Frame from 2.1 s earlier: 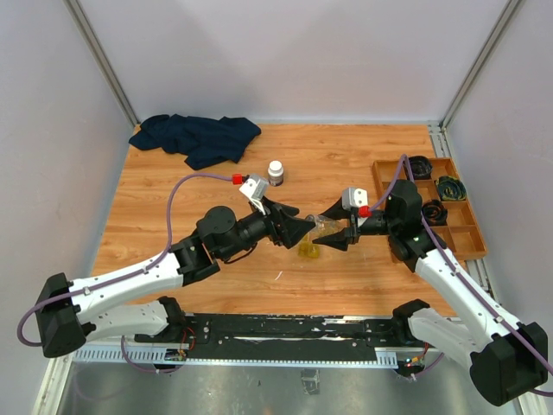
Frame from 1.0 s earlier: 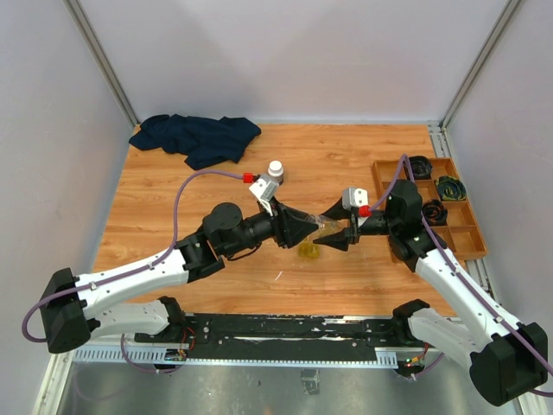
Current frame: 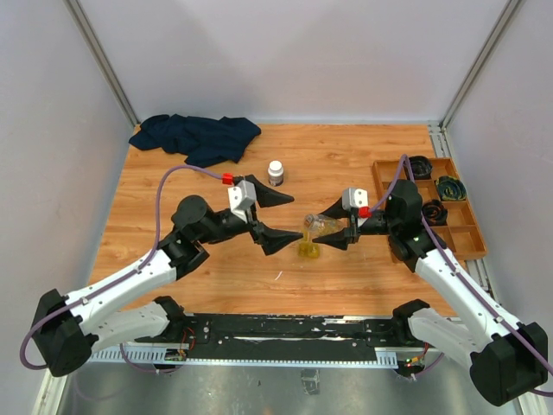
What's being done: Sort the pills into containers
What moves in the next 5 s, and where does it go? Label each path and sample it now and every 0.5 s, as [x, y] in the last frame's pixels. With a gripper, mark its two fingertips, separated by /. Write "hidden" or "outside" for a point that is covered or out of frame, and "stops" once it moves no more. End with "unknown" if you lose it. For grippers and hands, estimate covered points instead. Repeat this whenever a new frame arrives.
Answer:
clear pill bottle: [324, 225] [324, 225] [324, 225] [324, 225] [324, 225] [323, 225] [320, 231] [299, 231] [254, 211] [227, 195] hidden
robot's left gripper: [293, 199]/[303, 233] [293, 213]/[308, 233] [301, 209]/[318, 222] [307, 215]/[318, 225] [311, 218]/[318, 228] [310, 218]/[316, 230] [309, 221]/[314, 233] [287, 222]/[295, 231] [233, 200]/[244, 202] [212, 192]/[223, 190] [205, 188]/[227, 183]
robot's right gripper: [313, 238]/[313, 218] [313, 238]/[313, 218] [313, 238]/[313, 218] [313, 238]/[313, 218] [313, 237]/[313, 217] [313, 237]/[312, 218] [313, 244]/[313, 213] [314, 249]/[312, 214] stops

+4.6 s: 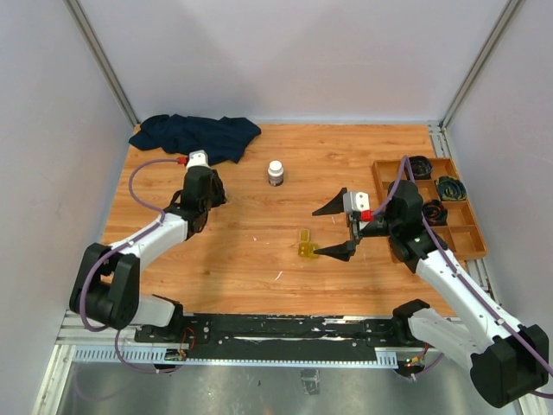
robot's left gripper: [210, 191]/[221, 189] [205, 188]/[228, 182] [233, 190]/[252, 195] [270, 220]/[283, 230] [277, 220]/[290, 226] [276, 218]/[287, 221] [279, 223]/[290, 226] [285, 225]/[295, 228] [287, 227]/[297, 229] [287, 228]/[297, 230] [293, 231]/[299, 231]
robot's right gripper: [314, 250]/[312, 214] [314, 250]/[312, 214] [316, 245]/[316, 209] [314, 236]/[319, 210] [316, 250]/[324, 237] [316, 248]/[324, 244] [315, 247]/[322, 244] [310, 251]/[317, 247] stops

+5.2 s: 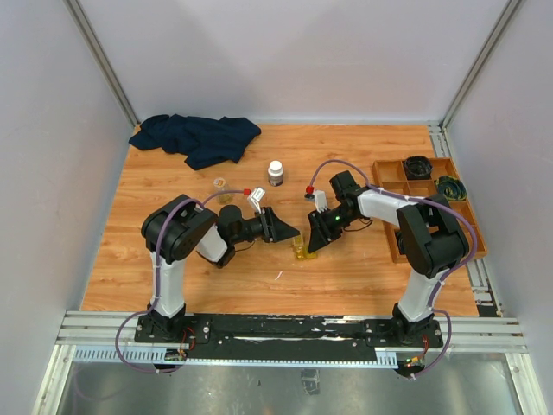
robot's left gripper: [295, 231]/[299, 232] [297, 238]/[300, 238] [299, 249]/[302, 249] [301, 243]/[303, 244] [303, 251]/[304, 251] [302, 249]/[303, 250] [301, 249]/[302, 249] [300, 247]/[301, 247] [301, 247]/[301, 247] [303, 251]/[304, 251] [299, 249]/[300, 249]

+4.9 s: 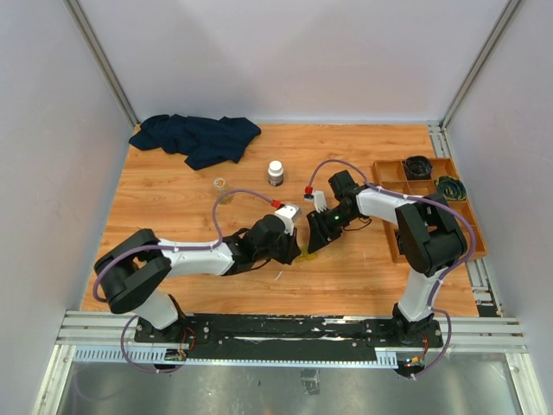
robot's left gripper: [300, 250]/[301, 251] [284, 257]/[290, 261] [265, 239]/[282, 254] [234, 204]/[258, 219] [213, 181]/[240, 199] [218, 185]/[243, 206] [219, 189]/[241, 212] [220, 190]/[243, 214] stops
robot's right gripper: [310, 251]/[315, 248] [309, 251]/[317, 244] [330, 226]/[338, 205] [356, 193]/[380, 168] [378, 169]/[414, 145] [382, 173]/[420, 153] [385, 178]/[423, 156] stops

